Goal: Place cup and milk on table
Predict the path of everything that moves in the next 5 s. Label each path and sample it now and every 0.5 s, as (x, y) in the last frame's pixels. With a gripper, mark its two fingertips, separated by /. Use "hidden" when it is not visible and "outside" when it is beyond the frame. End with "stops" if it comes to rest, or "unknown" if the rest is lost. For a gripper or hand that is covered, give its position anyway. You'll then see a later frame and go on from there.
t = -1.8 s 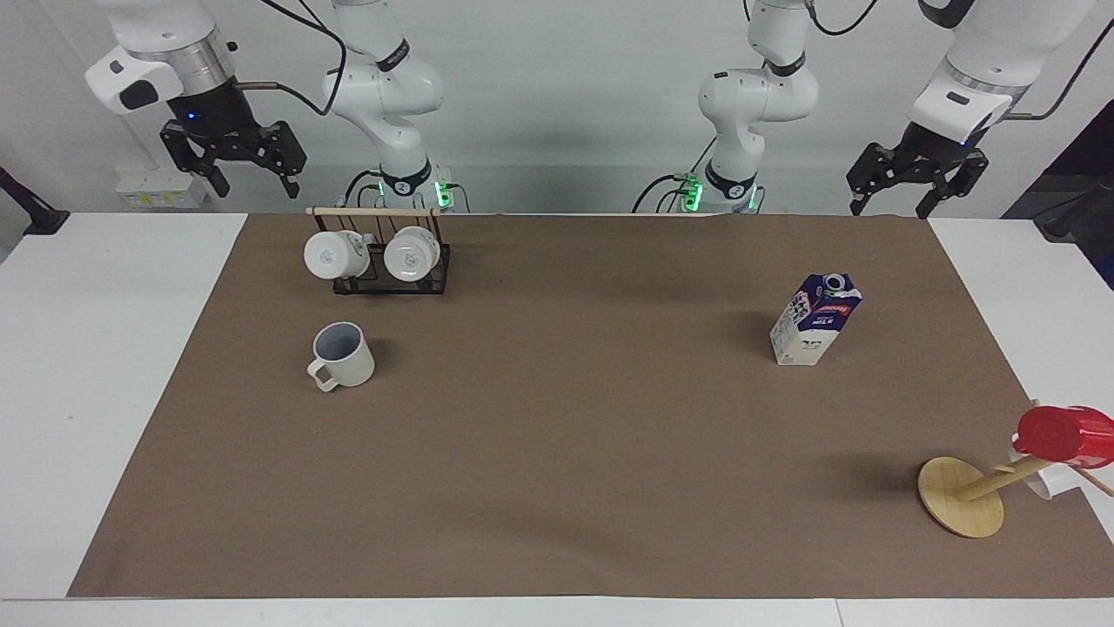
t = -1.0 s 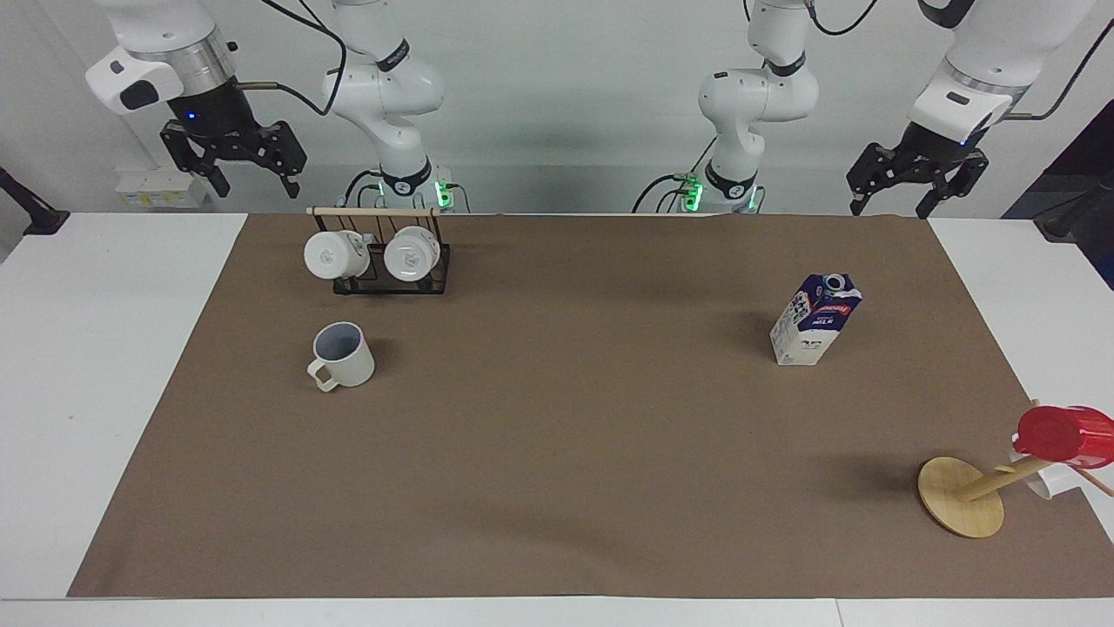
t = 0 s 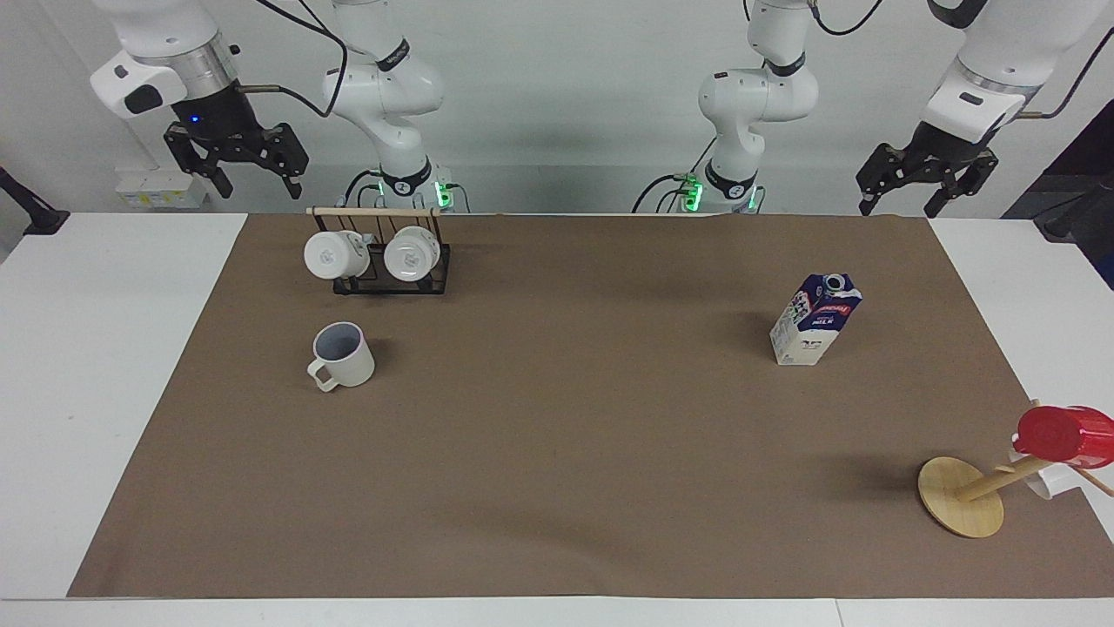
white mug with dark interior: (343, 355) (343, 355) (343, 355) (343, 355) (343, 355) (343, 355) (343, 355) (344, 361) (357, 364) (401, 356) (468, 344)
robot's left gripper: (867, 211)/(928, 213) (870, 211)/(931, 213) (869, 210)/(929, 211) (867, 209)/(927, 210) (859, 209)/(920, 211) (854, 218)/(913, 220) (841, 255)/(898, 256) (824, 276)/(878, 278) (811, 285)/(863, 288) (805, 292)/(856, 295) (817, 295)/(847, 298)
robot's right gripper: (230, 194)/(294, 195) (232, 196)/(296, 198) (233, 198)/(296, 199) (246, 239)/(308, 239) (310, 315)/(365, 312) (335, 347)/(387, 343) (341, 359)/(391, 354) (360, 361)/(376, 359) (372, 362)/(374, 362) (424, 353)/(426, 354) (491, 346)/(493, 347)

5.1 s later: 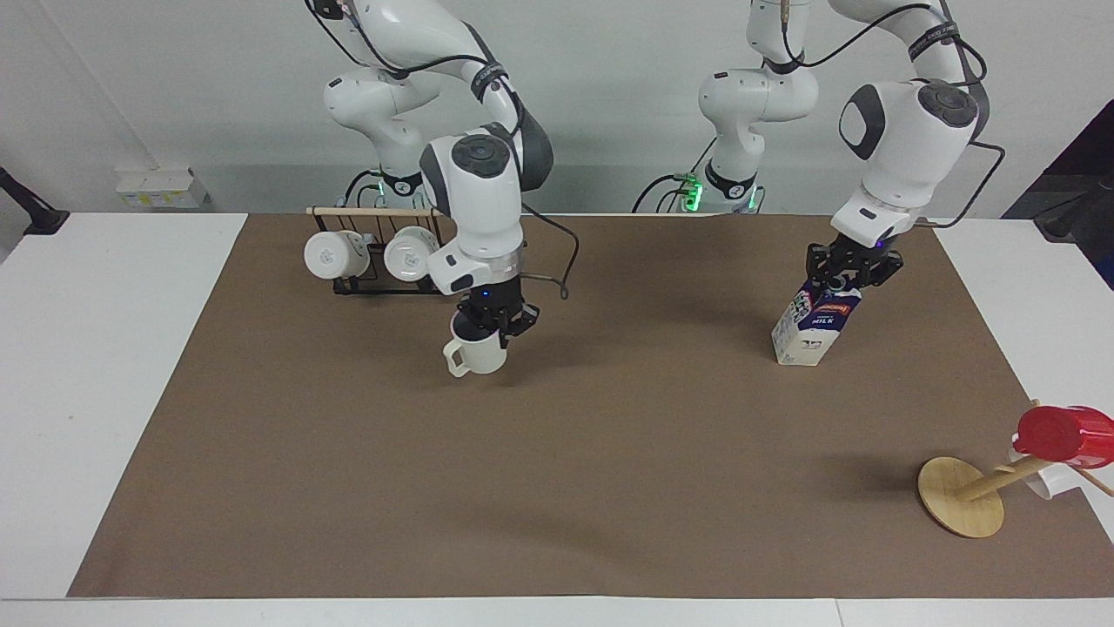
white mug with dark interior: (477, 343) (534, 337) (551, 343) (556, 349) stops
blue and white milk carton: (815, 320) (819, 322) (824, 316) (818, 311) (800, 308) (793, 308) (763, 306) (719, 307) (673, 325) (644, 328) (631, 325)
robot's left gripper: (817, 295)/(847, 298) (821, 296)/(846, 298) (834, 287)/(858, 289) (828, 280)/(852, 281) (804, 280)/(828, 279) (798, 279)/(822, 279) (772, 277)/(795, 276) (724, 276)/(748, 276) (669, 301)/(692, 300) (638, 307)/(661, 305) (625, 303)/(647, 301)
robot's right gripper: (498, 345)/(501, 346) (559, 338)/(562, 339) (574, 347)/(576, 348) (578, 353)/(580, 354) (577, 355)/(579, 356) (576, 354)/(592, 357) (551, 338)/(598, 348) (483, 302)/(537, 310) (398, 273)/(455, 279) (318, 255)/(375, 260) (246, 249)/(302, 254)

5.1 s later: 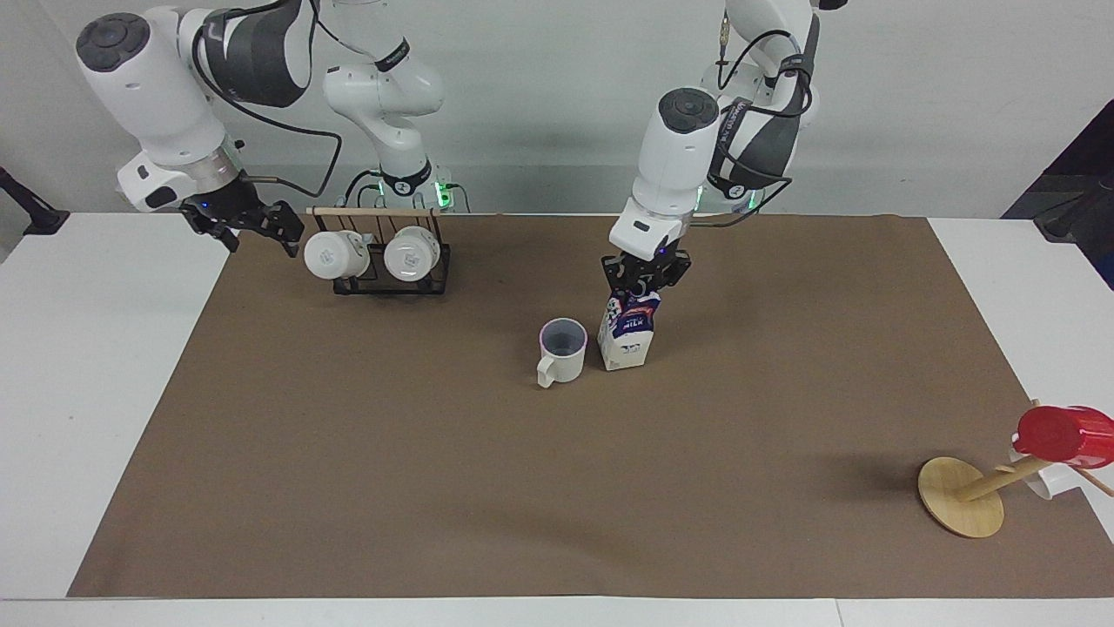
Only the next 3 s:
robot's left gripper: (625, 303)/(647, 301) (623, 305)/(650, 302) (611, 283)/(661, 278) (699, 246)/(755, 244) (813, 217)/(871, 218) (848, 192)/(911, 193) (857, 203)/(921, 204)
robot's right gripper: (236, 249)/(292, 253) (206, 220)/(268, 225) (196, 178)/(262, 182) (227, 186)/(293, 188) (228, 180)/(294, 182) stops

